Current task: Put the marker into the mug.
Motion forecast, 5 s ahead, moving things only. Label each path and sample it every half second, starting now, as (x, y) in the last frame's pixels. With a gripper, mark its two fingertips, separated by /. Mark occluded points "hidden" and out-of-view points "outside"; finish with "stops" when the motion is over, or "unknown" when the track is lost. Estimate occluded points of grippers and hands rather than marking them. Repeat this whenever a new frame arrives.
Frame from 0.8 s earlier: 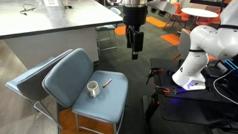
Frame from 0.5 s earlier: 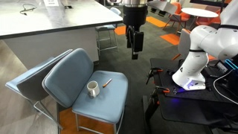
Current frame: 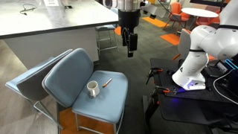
gripper: (124, 46)/(129, 57) (112, 53)/(118, 61) (111, 59)/(118, 66) (112, 61)/(118, 67) (110, 67)/(116, 72) (109, 71)/(116, 76) (107, 73)/(114, 77) (104, 76)/(111, 80) (102, 76)/(108, 80) (104, 79)/(110, 82) (106, 81)/(110, 83)

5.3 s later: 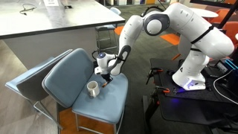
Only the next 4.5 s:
orange-capped marker: (107, 83) (105, 78) (103, 73) (102, 75) (101, 77) (100, 79) hidden hidden hidden (93, 88)
gripper: (107, 82)/(109, 82) (106, 81)/(107, 81) (104, 70)/(105, 71) (104, 68)/(105, 69) (102, 72)/(103, 72) (99, 77)/(101, 77) (97, 78)/(99, 78) (95, 77)/(96, 77) (92, 76)/(97, 77) (89, 75)/(98, 77)

